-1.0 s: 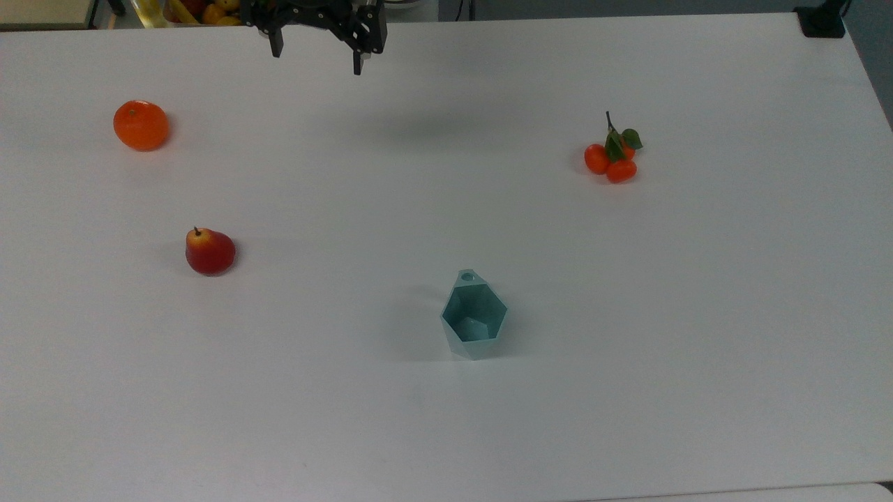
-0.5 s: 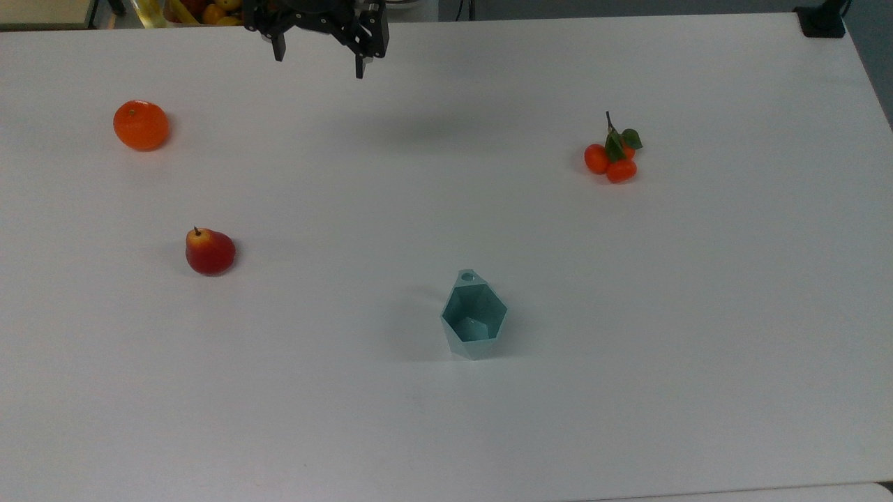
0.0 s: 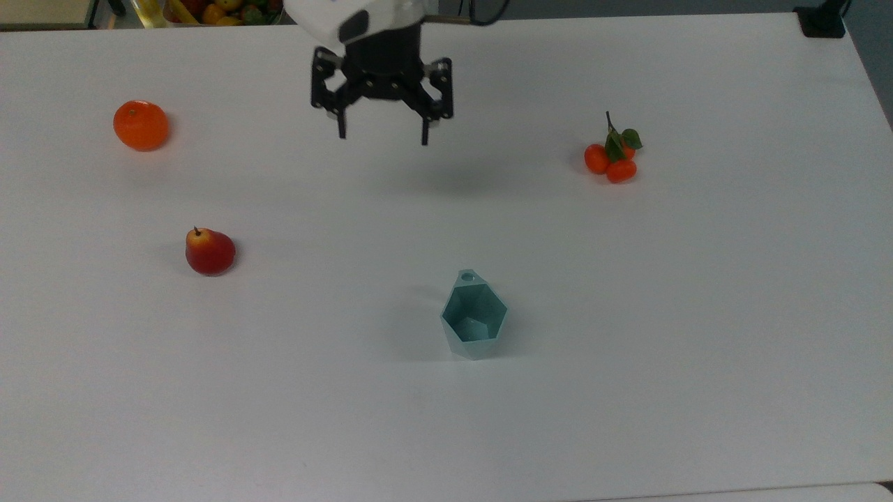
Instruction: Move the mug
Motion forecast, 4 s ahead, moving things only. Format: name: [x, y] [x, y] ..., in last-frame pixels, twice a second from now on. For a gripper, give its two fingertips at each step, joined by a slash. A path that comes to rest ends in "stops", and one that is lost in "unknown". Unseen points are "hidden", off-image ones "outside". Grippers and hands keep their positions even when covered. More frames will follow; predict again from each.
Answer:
teal hexagonal mug: [474, 317] [474, 317] [474, 317] [474, 316] [462, 293] [436, 232] [410, 164] stops
gripper: [341, 132]/[417, 139] [407, 225]/[478, 224] [418, 270]/[483, 267] [454, 291]/[483, 290] [459, 289]/[477, 288] [418, 199]/[437, 200] [405, 141]/[421, 143] [384, 122]/[438, 130] [362, 76]/[430, 90]

